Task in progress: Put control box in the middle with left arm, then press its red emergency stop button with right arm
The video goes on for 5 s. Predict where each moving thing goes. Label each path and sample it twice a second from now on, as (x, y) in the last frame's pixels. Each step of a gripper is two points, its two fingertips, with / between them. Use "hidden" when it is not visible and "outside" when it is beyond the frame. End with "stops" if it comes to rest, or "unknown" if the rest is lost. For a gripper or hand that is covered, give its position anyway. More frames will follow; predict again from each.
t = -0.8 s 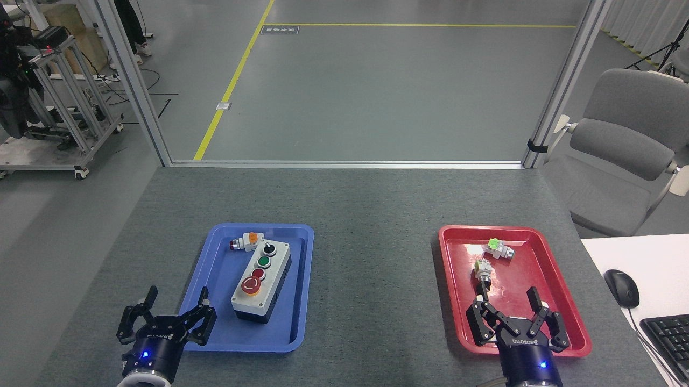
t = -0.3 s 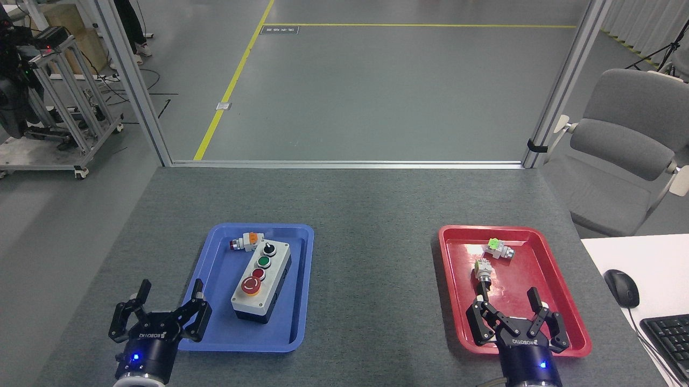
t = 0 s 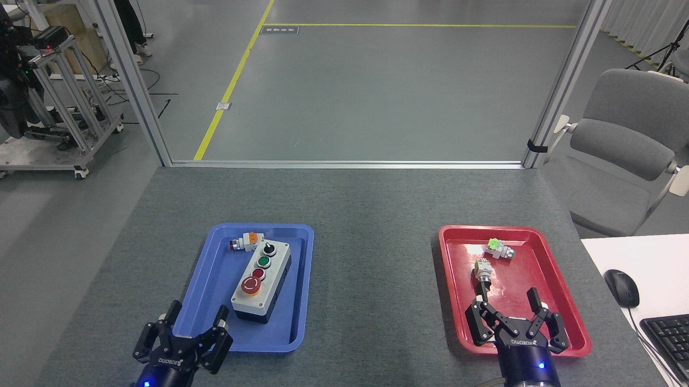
grey control box with buttons: (262, 282) (262, 282) (262, 282) (263, 281) (265, 280) (264, 277) (264, 270) (284, 248) (378, 261) (408, 295) (402, 297)
robot's left gripper: (177, 300)/(220, 304) (229, 305)/(268, 319) (227, 293)/(265, 302) (235, 295)/(272, 305) (235, 293)/(271, 300) (236, 281)/(272, 286) (260, 279)/(260, 279) (270, 250)/(270, 250) (379, 270)/(379, 270) (393, 296)/(408, 307) (381, 294)/(405, 311)

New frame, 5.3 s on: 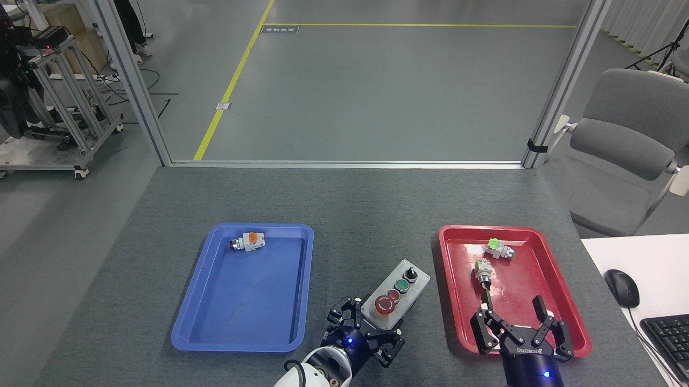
robot's left gripper: (369, 295)/(402, 319) (345, 286)/(379, 310) (239, 260)/(280, 276) (164, 247)/(206, 245) (159, 256)/(200, 252) (157, 266)/(199, 259) (190, 285)/(231, 278) stops
robot's right gripper: (533, 295)/(485, 291) (532, 296)/(484, 292) (523, 296)/(485, 294) (472, 295)/(472, 295) (423, 295)/(423, 295) (389, 293)/(389, 293) (380, 301)/(380, 301) (380, 294)/(380, 294) (365, 294)/(365, 294) (368, 285)/(368, 285) (470, 277)/(426, 280)

